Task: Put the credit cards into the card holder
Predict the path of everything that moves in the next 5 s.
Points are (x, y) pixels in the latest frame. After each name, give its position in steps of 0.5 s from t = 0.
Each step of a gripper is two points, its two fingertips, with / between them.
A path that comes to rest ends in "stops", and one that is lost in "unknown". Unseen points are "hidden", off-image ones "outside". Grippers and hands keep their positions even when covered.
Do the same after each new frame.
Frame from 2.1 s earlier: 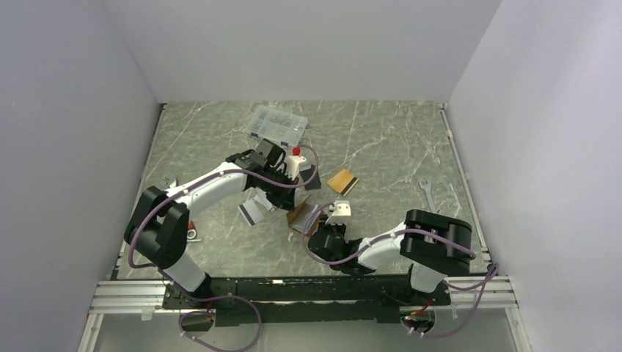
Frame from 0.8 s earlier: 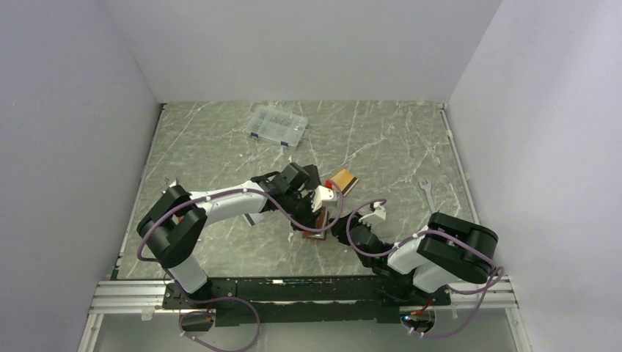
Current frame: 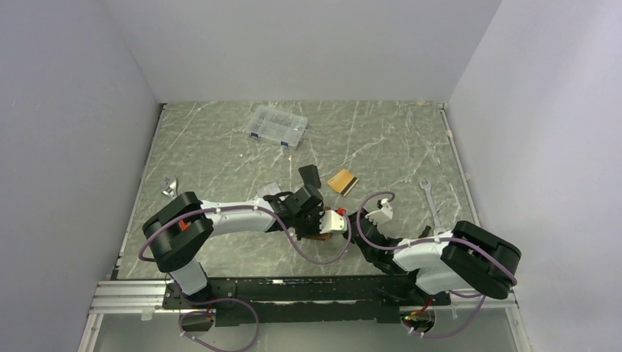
robot's left gripper: (316, 232)/(316, 232) (316, 232)/(316, 232) (314, 228)/(314, 228) (315, 229)/(315, 229) (315, 229)/(315, 229) (315, 230)/(315, 230) (308, 231)/(308, 231) (293, 225)/(293, 226) (296, 226)/(296, 227) stops
robot's right gripper: (339, 218)/(343, 220) (341, 216)/(342, 217) (340, 221)/(343, 222) (341, 224)/(341, 224) (336, 222)/(336, 222) (326, 214)/(326, 214) (316, 214)/(316, 214) (315, 218)/(316, 218) (314, 218)/(315, 218) (315, 218)/(318, 218) (319, 218)/(325, 218)

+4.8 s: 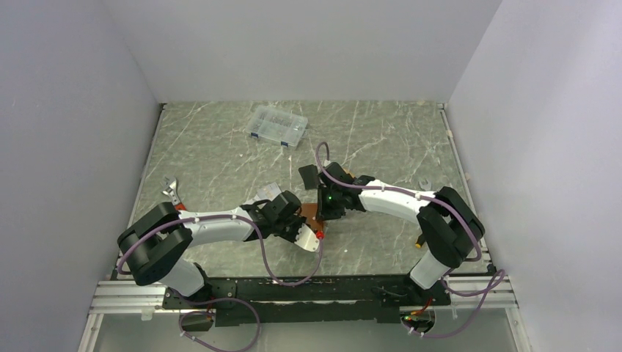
robot's right gripper: (317, 218)/(322, 218) (323, 212)/(330, 212) (319, 221)/(325, 220) (320, 219)/(325, 219) (322, 218)/(324, 218) (323, 216)/(323, 216) (317, 216)/(317, 216) (313, 214)/(313, 214) (311, 215)/(311, 215) stops

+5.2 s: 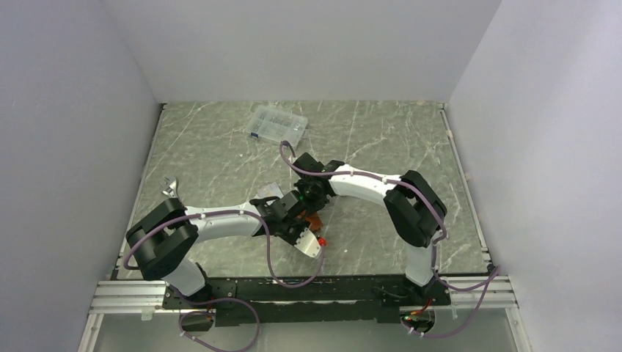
robot's left gripper: (297, 230)/(297, 230) (293, 233)/(293, 233) (294, 221)/(294, 221) (275, 198)/(275, 207) (255, 178)/(263, 205) (236, 160)/(251, 184) (220, 162)/(241, 173) (214, 153)/(237, 163) (212, 150)/(235, 158) (195, 152)/(220, 155) (200, 169)/(224, 174)
robot's right gripper: (308, 216)/(308, 216) (310, 219)/(310, 218) (310, 219)/(310, 219) (303, 217)/(310, 216) (297, 191)/(321, 188) (347, 165)/(374, 170) (391, 174)/(417, 184) (412, 174)/(437, 187) (410, 168)/(435, 180) (404, 170)/(430, 179) (404, 170)/(430, 178)

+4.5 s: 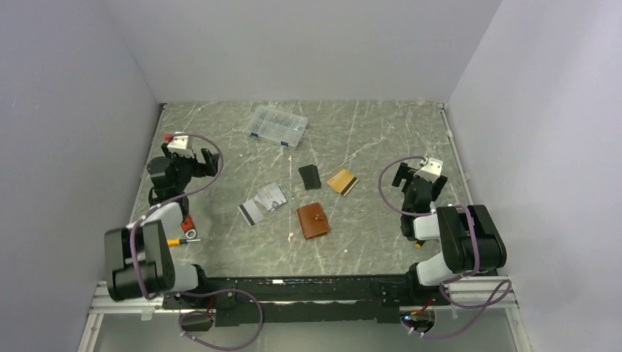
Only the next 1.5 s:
robot's left gripper: (194, 150)/(218, 154) (199, 167)/(224, 172) stops

